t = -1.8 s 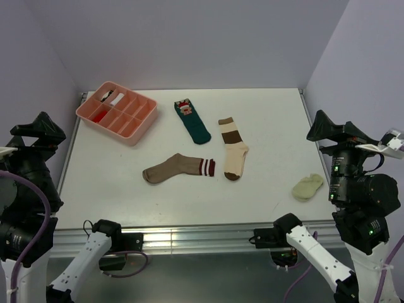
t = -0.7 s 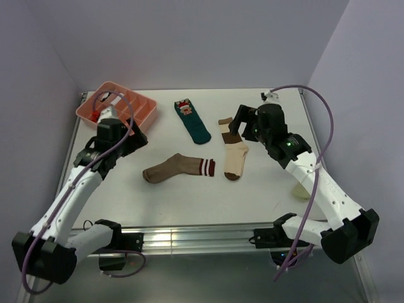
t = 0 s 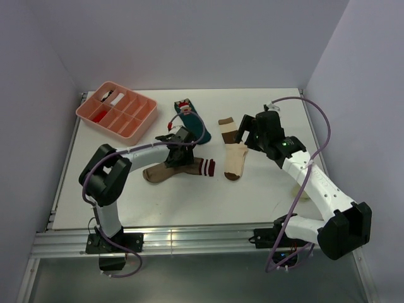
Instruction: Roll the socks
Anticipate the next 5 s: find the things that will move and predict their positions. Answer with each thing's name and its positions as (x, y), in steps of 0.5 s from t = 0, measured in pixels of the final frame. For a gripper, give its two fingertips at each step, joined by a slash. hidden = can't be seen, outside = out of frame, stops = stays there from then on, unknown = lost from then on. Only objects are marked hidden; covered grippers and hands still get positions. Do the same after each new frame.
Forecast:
brown sock with maroon striped cuff: (179, 167) (187, 147) (188, 142) (188, 137) stops
dark green Christmas sock: (193, 121) (193, 120) (192, 114) (191, 109) stops
cream sock with brown bands: (234, 148) (234, 148) (234, 148) (234, 148) (234, 148) (235, 144) (241, 136) (244, 132) stops
robot's left gripper: (174, 165)/(189, 163) (180, 144)/(195, 145) (183, 127)/(199, 129) (174, 122)/(194, 122) (151, 146)/(173, 144) (147, 152)/(169, 149) (151, 152)/(171, 148) (184, 140)/(203, 145) (207, 139)/(222, 149) (211, 142)/(222, 151) (215, 148)/(217, 150)
robot's right gripper: (236, 137)/(255, 144) (233, 145)/(252, 151) (242, 144)/(260, 152) (260, 149)/(275, 159) (234, 166)/(242, 168) (228, 166)/(236, 168) (249, 143)/(257, 148) (256, 127)/(269, 137) (261, 139)/(274, 150) (260, 144)/(273, 153) (258, 147)/(270, 157)

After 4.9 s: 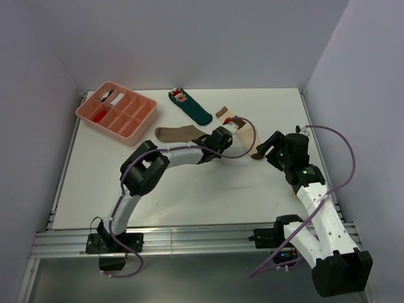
brown sock with maroon striped cuff: (188, 136) (186, 143) (186, 144) (186, 144) (186, 144) (186, 144) (186, 144) (188, 148) (190, 154) (188, 151) (187, 150)
robot's left gripper: (216, 147)/(218, 149) (211, 162)/(217, 166) (206, 164)/(216, 171) (201, 164)/(211, 172) (204, 164)/(211, 171) (204, 163)/(211, 171) (203, 164)/(208, 170) (207, 170)/(207, 170) (210, 175)/(210, 176) (208, 173)/(208, 173) (207, 169)/(208, 169)
robot's right gripper: (258, 147)/(270, 157) (258, 147)/(270, 157) (259, 148)/(271, 157) (257, 151)/(269, 160) (257, 153)/(268, 162) (257, 153)/(268, 162) (257, 154)/(268, 163) (257, 155)/(267, 164) (251, 157)/(261, 165) (227, 167)/(234, 172) (215, 165)/(220, 169)

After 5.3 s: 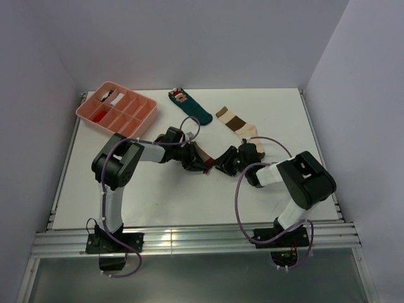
robot's left gripper: (207, 169)/(208, 169) (207, 169)/(208, 168) (207, 169)/(207, 168) (194, 161)/(203, 158) (203, 166)/(214, 171) (209, 165)/(217, 172) (209, 164)/(216, 170) (208, 162)/(215, 168) (205, 164)/(211, 169) stops

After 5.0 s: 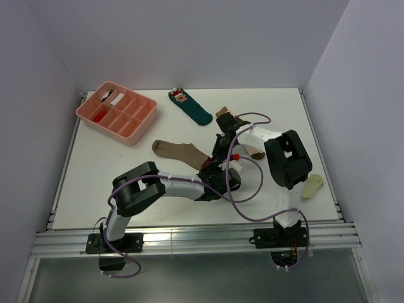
brown sock with maroon striped cuff: (182, 153) (182, 153) (181, 153) (180, 153) (180, 154) (180, 156) (179, 158) (179, 158) (179, 158) (180, 159) (181, 161)
robot's left gripper: (206, 165)/(212, 170) (205, 166)/(209, 170) (206, 168)/(207, 169) (204, 170)/(205, 170) (203, 170)/(204, 171) (201, 172)/(202, 172) (199, 176)/(200, 175) (200, 176)/(201, 175) (200, 176)/(201, 175) (191, 172)/(201, 169) (205, 168)/(216, 172)
robot's right gripper: (212, 163)/(212, 163) (212, 163)/(212, 163) (212, 163)/(212, 163) (209, 154)/(216, 158) (224, 140)/(232, 147) (220, 152)/(227, 158) (207, 164)/(214, 168) (203, 165)/(208, 169) (205, 167)/(205, 167) (210, 163)/(210, 163) (213, 164)/(213, 164)

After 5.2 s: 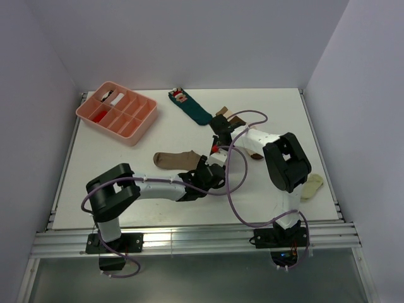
brown sock with maroon striped cuff: (182, 162) (182, 162) (181, 162) (180, 163) (178, 165) (175, 167) (172, 169) (172, 170) (174, 169) (179, 169) (180, 168)
robot's left gripper: (206, 168)/(216, 173) (207, 167)/(215, 172) (209, 171)/(209, 171) (204, 176)/(204, 176) (199, 177)/(199, 177) (193, 178)/(193, 178) (191, 180)/(191, 180) (192, 181)/(192, 181) (189, 176)/(194, 173) (187, 170)/(197, 170) (201, 171)/(213, 175)
robot's right gripper: (213, 164)/(213, 164) (213, 164)/(213, 164) (213, 164)/(213, 164) (204, 159)/(212, 162) (213, 139)/(223, 147) (205, 162)/(214, 168) (195, 171)/(204, 175) (196, 175)/(197, 175) (202, 168)/(202, 168) (208, 166)/(208, 166) (208, 166)/(208, 166)

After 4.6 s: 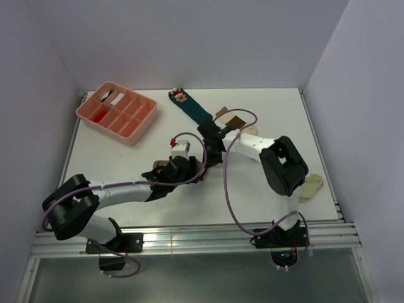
brown sock with maroon striped cuff: (179, 169) (180, 168) (179, 169) (177, 169) (173, 171) (168, 173) (166, 174) (165, 175) (166, 175) (171, 175) (183, 172)
robot's left gripper: (189, 171)/(200, 171) (201, 171)/(212, 175) (201, 172)/(210, 176) (201, 176)/(202, 176) (195, 178)/(195, 178) (186, 180)/(186, 180) (181, 182)/(182, 181) (181, 182)/(181, 182) (180, 183)/(180, 183) (180, 180)/(184, 176) (177, 169)/(181, 166)
robot's right gripper: (208, 166)/(208, 166) (208, 166)/(208, 166) (206, 167)/(206, 167) (204, 168)/(204, 168) (198, 168)/(202, 169) (195, 152)/(205, 157) (190, 167)/(199, 171) (183, 172)/(191, 175) (182, 173)/(184, 174) (191, 171)/(191, 171) (205, 168)/(205, 168)

